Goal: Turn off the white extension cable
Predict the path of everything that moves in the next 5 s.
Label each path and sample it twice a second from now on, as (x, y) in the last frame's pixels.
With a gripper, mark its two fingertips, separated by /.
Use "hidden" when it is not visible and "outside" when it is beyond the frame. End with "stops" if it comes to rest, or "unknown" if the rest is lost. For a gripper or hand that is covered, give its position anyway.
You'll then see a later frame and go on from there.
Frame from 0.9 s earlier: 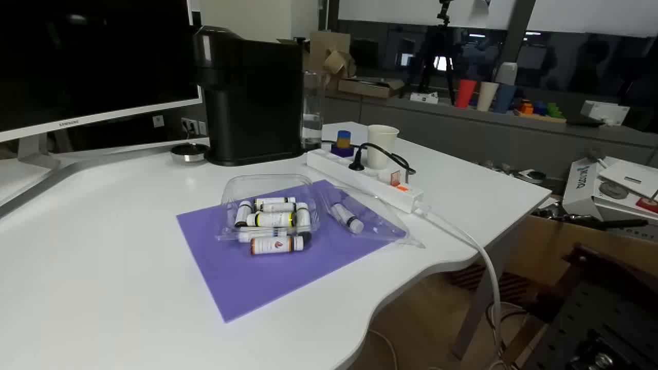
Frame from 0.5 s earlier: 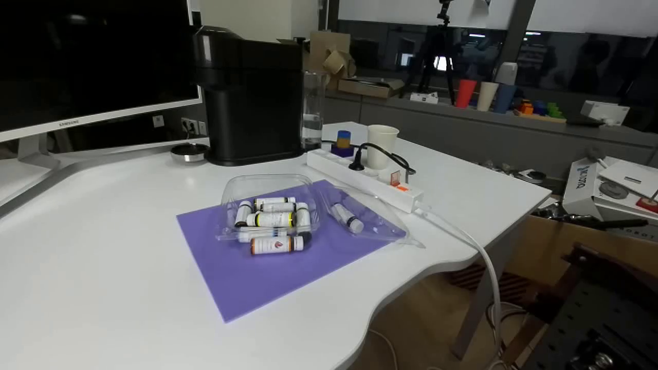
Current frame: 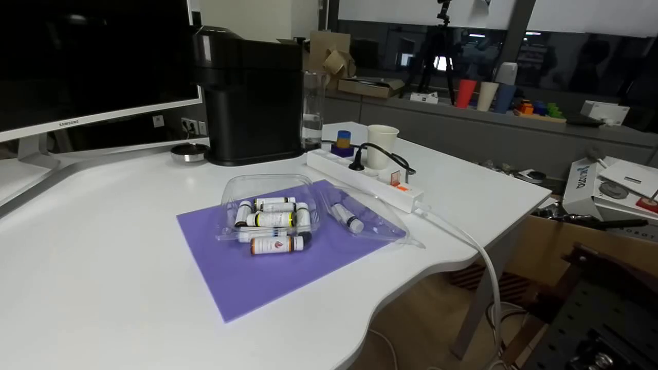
black robot gripper: outside (432, 28)/(474, 21) (419, 61)/(445, 57) (420, 99)/(423, 98) (400, 117)/(403, 116) (398, 148)/(401, 147) (406, 167)/(409, 166) (410, 176)/(413, 175) (409, 183)/(412, 182) (405, 186)/(408, 185) (401, 189)/(405, 188)

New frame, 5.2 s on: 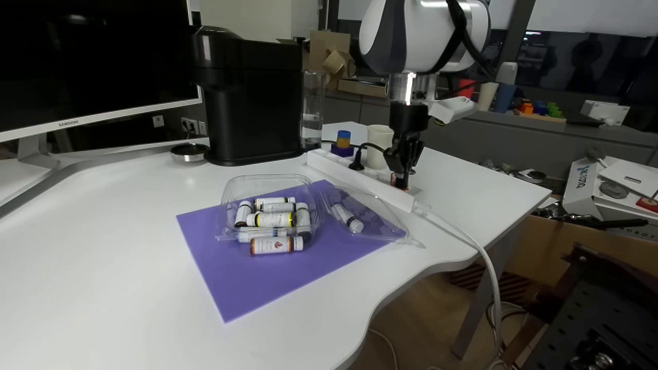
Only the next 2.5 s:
black robot gripper: (400, 190)/(403, 189) (397, 189)/(400, 188) (395, 188)/(398, 187) (397, 168)/(411, 164) (399, 148)/(424, 141) (401, 135)/(433, 125)

